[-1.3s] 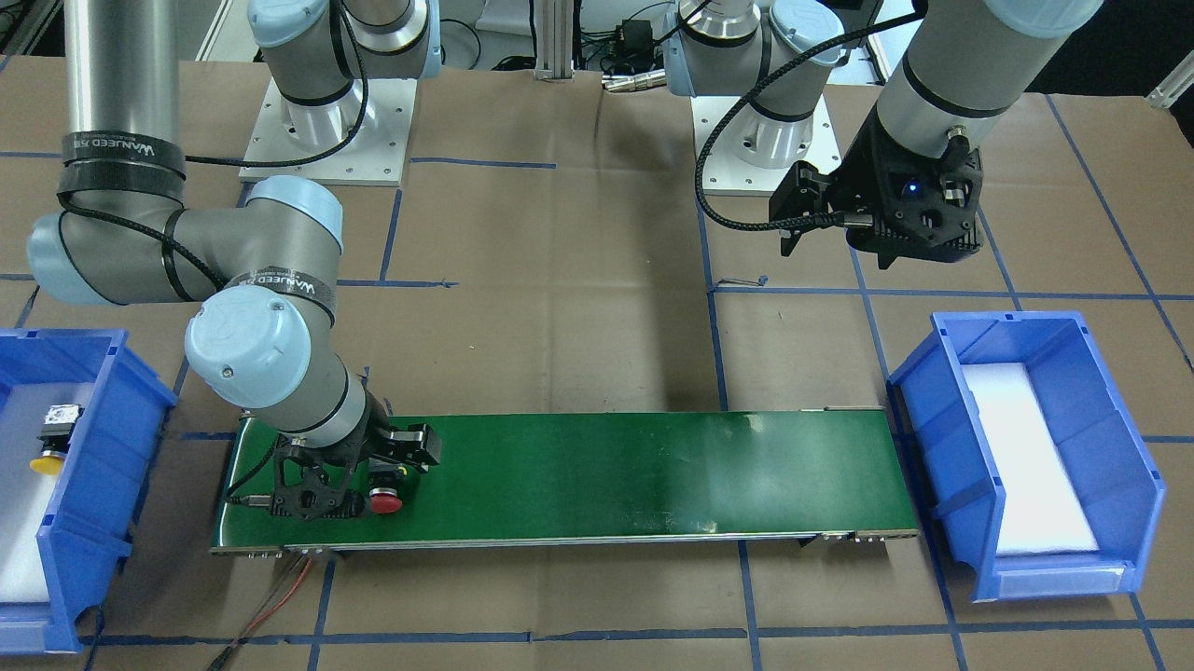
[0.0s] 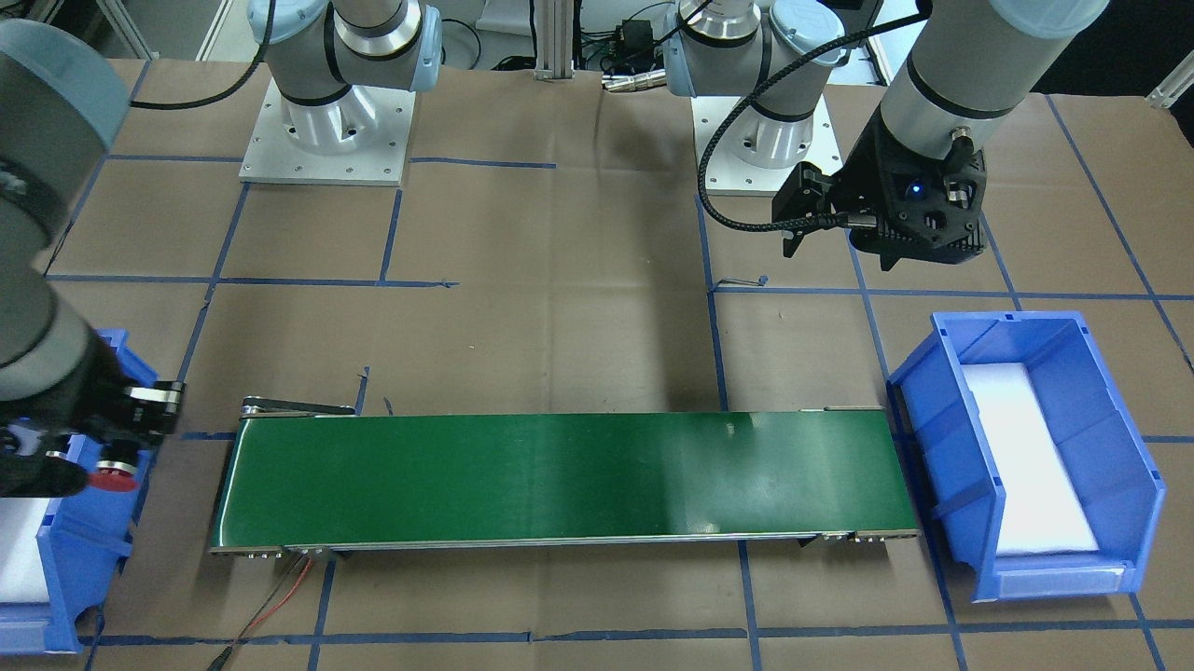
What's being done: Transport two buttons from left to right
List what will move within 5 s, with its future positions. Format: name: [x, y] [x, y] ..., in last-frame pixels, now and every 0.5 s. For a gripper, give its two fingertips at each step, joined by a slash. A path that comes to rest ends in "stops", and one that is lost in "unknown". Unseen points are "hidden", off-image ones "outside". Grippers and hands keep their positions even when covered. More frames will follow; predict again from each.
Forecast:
red push button: [116, 466] [78, 487] [41, 508] [3, 529] [7, 539] [13, 546] stops
robot's right gripper: [156, 438]/[109, 437] outside outside [7, 525]/outside [31, 533]/outside [36, 532]/outside [39, 530]/outside outside outside [145, 311]/[44, 306] [347, 256]/[251, 256]

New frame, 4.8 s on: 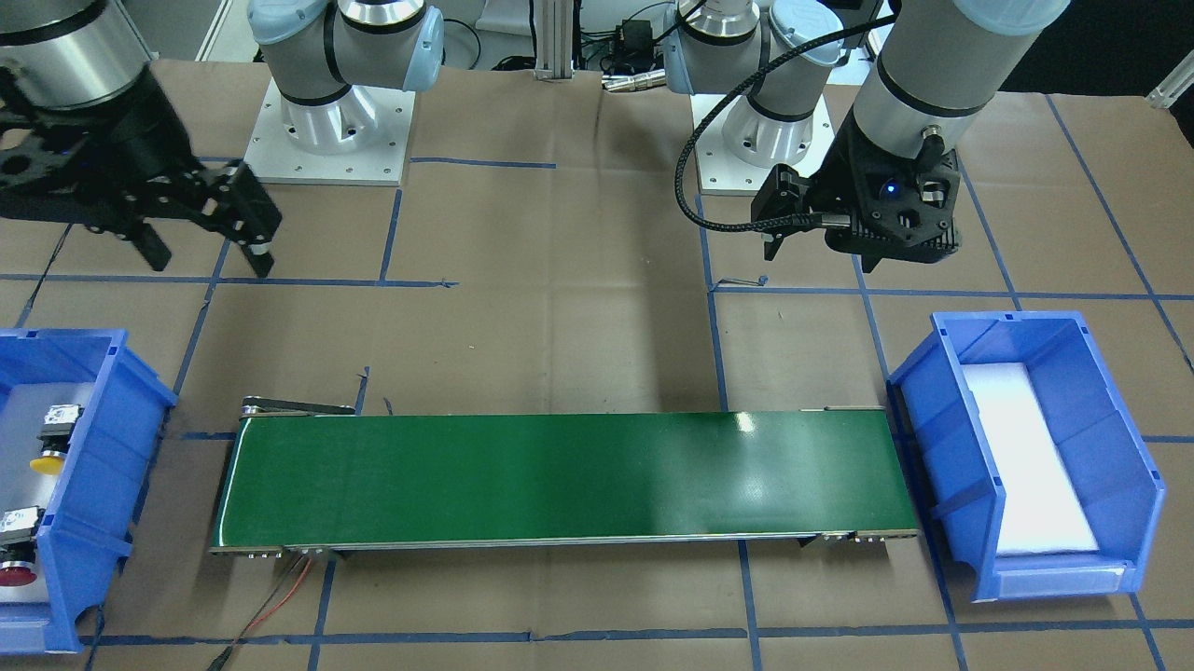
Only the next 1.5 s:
robot's right gripper: [262, 275]/[167, 269] [373, 251]/[278, 254] stops

